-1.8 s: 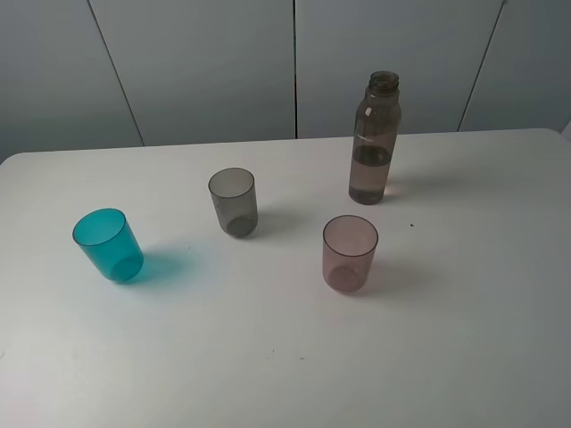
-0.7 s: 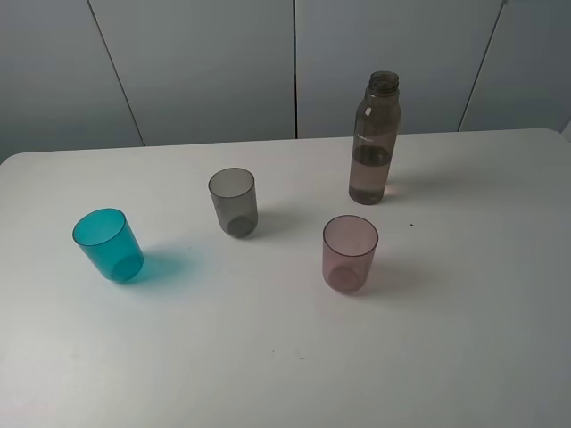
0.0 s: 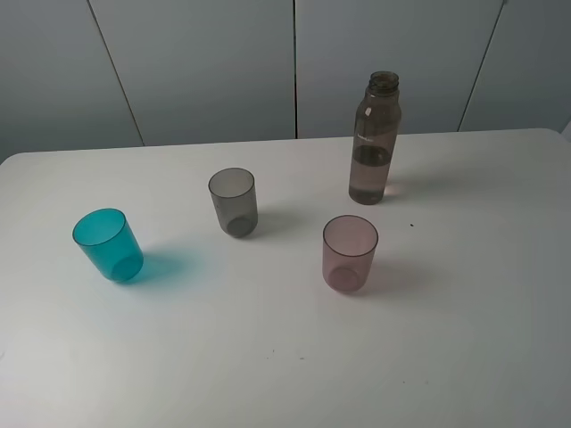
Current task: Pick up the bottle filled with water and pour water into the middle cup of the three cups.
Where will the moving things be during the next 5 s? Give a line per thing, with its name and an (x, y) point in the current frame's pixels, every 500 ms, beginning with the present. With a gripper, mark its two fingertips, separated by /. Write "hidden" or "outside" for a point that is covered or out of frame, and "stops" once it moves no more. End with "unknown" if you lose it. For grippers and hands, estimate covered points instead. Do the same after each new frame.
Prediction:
black robot gripper: outside outside outside outside outside (423, 126)/(447, 106) (401, 159)/(423, 141) (376, 171)/(400, 157) (364, 176)/(391, 162) (359, 181)/(387, 164) (351, 176)/(380, 157)

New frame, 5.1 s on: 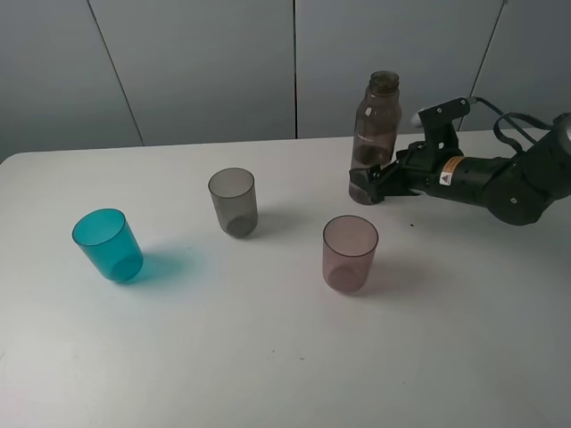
smoky translucent water bottle: (375, 140) (375, 140) (375, 140) (375, 140) (375, 140) (375, 140) (375, 140) (372, 136) (367, 128) (354, 121) (312, 118)
black robot gripper: (350, 175)/(378, 156) (343, 165)/(375, 145) (341, 157)/(374, 137) (339, 156)/(372, 134) (337, 151)/(370, 131) (335, 149)/(368, 130) (333, 149)/(366, 130) (332, 144)/(364, 127) (331, 138)/(359, 122) (323, 133)/(348, 117) (290, 133)/(314, 107)

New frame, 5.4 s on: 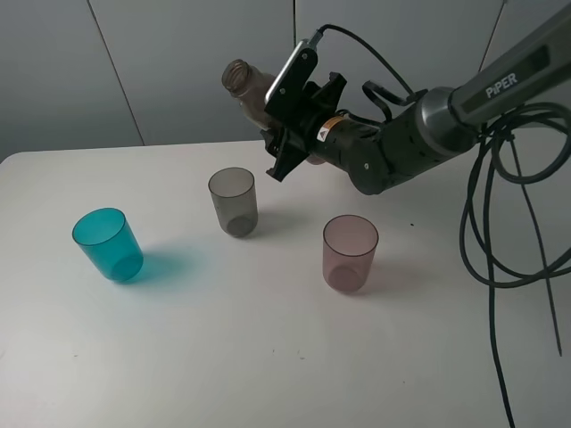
smoky translucent water bottle: (279, 115) (288, 120) (294, 121) (297, 123) (297, 124) (297, 123) (298, 120) (297, 115) (295, 111) (289, 106) (285, 110)
black robot gripper: (263, 134)/(287, 100) (279, 144)/(287, 99) (292, 145)/(288, 98) (300, 145)/(288, 99) (304, 145)/(286, 101) (306, 143)/(284, 102) (308, 140)/(283, 100) (308, 136)/(280, 97) (307, 132)/(277, 95) (302, 125)/(269, 92) (293, 131)/(268, 93)

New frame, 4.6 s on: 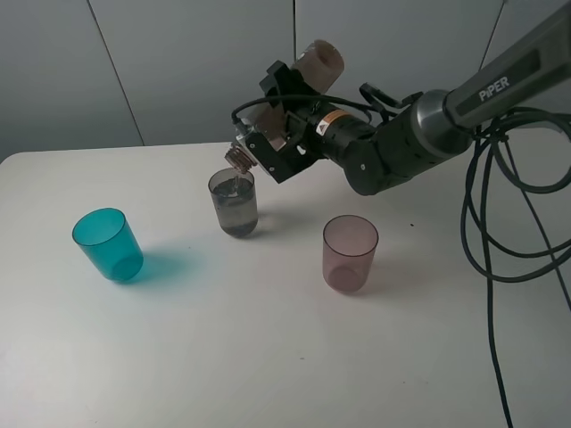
smoky translucent water bottle: (288, 104) (284, 112) (285, 108) (321, 95) (394, 93) (417, 113) (423, 133) (422, 139) (423, 142) stops
black robot gripper: (301, 123)/(267, 91) (291, 134)/(269, 93) (281, 131)/(280, 89) (299, 117)/(326, 83) (358, 109)/(396, 91) (380, 124)/(417, 112) (387, 141)/(423, 132) (388, 146)/(424, 137) (381, 150)/(426, 137) (399, 169)/(454, 150) (442, 146)/(486, 139)

